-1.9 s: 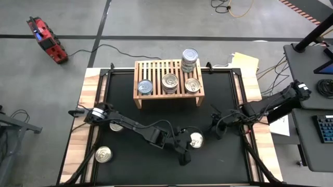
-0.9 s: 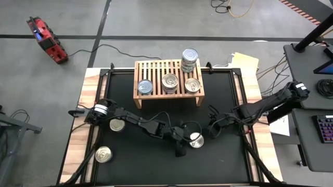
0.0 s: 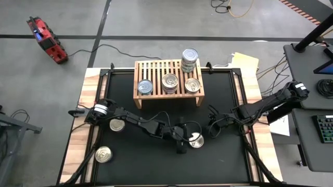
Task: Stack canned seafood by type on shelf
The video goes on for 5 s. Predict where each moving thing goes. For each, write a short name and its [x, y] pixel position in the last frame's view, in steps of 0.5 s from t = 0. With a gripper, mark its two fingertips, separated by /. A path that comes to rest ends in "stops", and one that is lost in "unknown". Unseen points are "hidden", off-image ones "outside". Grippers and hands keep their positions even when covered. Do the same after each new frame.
left gripper: [189, 142]/[190, 132] [190, 144]/[192, 135] [191, 143]/[193, 137] [191, 142]/[193, 139] [191, 142]/[193, 140] [191, 142]/[192, 140] [189, 143]/[190, 140] [188, 144]/[189, 141] stops
right gripper: [209, 130]/[208, 127] [209, 130]/[208, 127] [208, 130]/[207, 128] [208, 132]/[207, 129] [204, 137]/[203, 134] [202, 138]/[201, 136] [201, 139]/[200, 136] stops

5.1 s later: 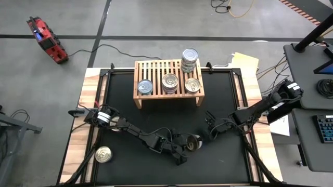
silver pull-tab seafood can: [194, 142] [195, 142] [194, 143] [195, 143] [196, 142] [194, 125] [191, 100] [194, 81] stops
left gripper: [187, 146]/[188, 143] [187, 146]/[188, 143] [187, 146]/[188, 144] [186, 146]/[187, 143] [185, 145]/[186, 142] [175, 138]/[176, 135] [169, 127]/[169, 124] stops
right gripper: [199, 140]/[198, 138] [199, 140]/[198, 138] [197, 141]/[196, 139] [197, 141]/[196, 139] [197, 141]/[196, 139] [197, 124]/[196, 122] [194, 99]/[194, 97] [197, 79]/[196, 77] stops

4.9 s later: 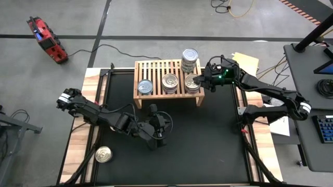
left gripper: [170, 124]/[170, 121] [170, 124]/[170, 121] [170, 124]/[170, 121] [170, 124]/[170, 121] [170, 124]/[170, 121] [169, 124]/[169, 120] [168, 124]/[168, 121] [147, 129]/[148, 121] [128, 132]/[129, 120] [119, 131]/[122, 119] [121, 132]/[125, 120]
right gripper: [194, 81]/[193, 78] [195, 80]/[194, 78] [196, 80]/[195, 77] [197, 79]/[196, 77] [198, 79]/[197, 77] [199, 80]/[198, 78] [203, 82]/[202, 80] [212, 90]/[211, 88] [214, 91]/[213, 89] [211, 90]/[210, 88] [209, 89]/[208, 87]

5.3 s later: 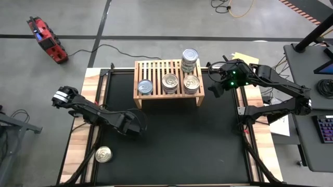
left gripper: [125, 135]/[130, 122] [141, 141]/[146, 129] [156, 147]/[161, 134] [158, 148]/[164, 134] [157, 145]/[161, 135] [155, 141]/[157, 138] [153, 139]/[155, 137] [152, 139]/[154, 136] [151, 139]/[153, 136] [154, 140]/[155, 137] [159, 142]/[160, 140]
right gripper: [209, 89]/[208, 87] [209, 89]/[208, 87] [210, 92]/[209, 90] [210, 103]/[209, 101] [199, 121]/[198, 117] [187, 131]/[186, 127] [176, 137]/[175, 134] [170, 140]/[169, 138] stops

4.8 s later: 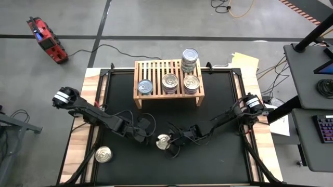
blue-labeled seafood can: [163, 142] [165, 141] [166, 142] [166, 142] [169, 143] [170, 144] [170, 144] [171, 143] [171, 143] [170, 140] [169, 136]
left gripper: [158, 141]/[159, 139] [160, 144]/[161, 142] [161, 144]/[162, 142] [161, 144]/[162, 142] [158, 146]/[161, 138] [156, 149]/[161, 135] [167, 152]/[172, 136] [169, 151]/[174, 136] [169, 151]/[174, 136] [168, 147]/[173, 133] [167, 143]/[171, 129]
right gripper: [169, 143]/[168, 140] [169, 143]/[168, 140] [170, 143]/[169, 141] [171, 144]/[169, 141] [173, 147]/[172, 140] [174, 148]/[172, 140] [174, 148]/[172, 140] [174, 148]/[172, 140] [175, 148]/[173, 139] [179, 147]/[176, 137] [183, 145]/[180, 133]

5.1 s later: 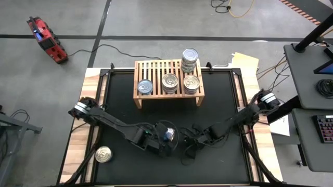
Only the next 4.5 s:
blue-labeled seafood can: [169, 135] [175, 114] [180, 98] [186, 101] [186, 96] [191, 98] [194, 97] [195, 91] [188, 86] [186, 85]
left gripper: [166, 142]/[171, 128] [172, 120]/[171, 109] [177, 102]/[173, 95] [180, 102]/[178, 100] [180, 98]/[178, 97] [185, 101]/[182, 100] [180, 100]/[176, 96] [161, 91]/[154, 84] [150, 89]/[146, 79] [150, 87]/[148, 77]
right gripper: [184, 145]/[181, 132] [194, 127]/[192, 120] [202, 111]/[201, 108] [199, 108]/[201, 100] [194, 109]/[196, 97] [196, 107]/[195, 96] [197, 104]/[194, 92] [197, 98]/[196, 85] [189, 93]/[188, 80] [186, 92]/[186, 78]

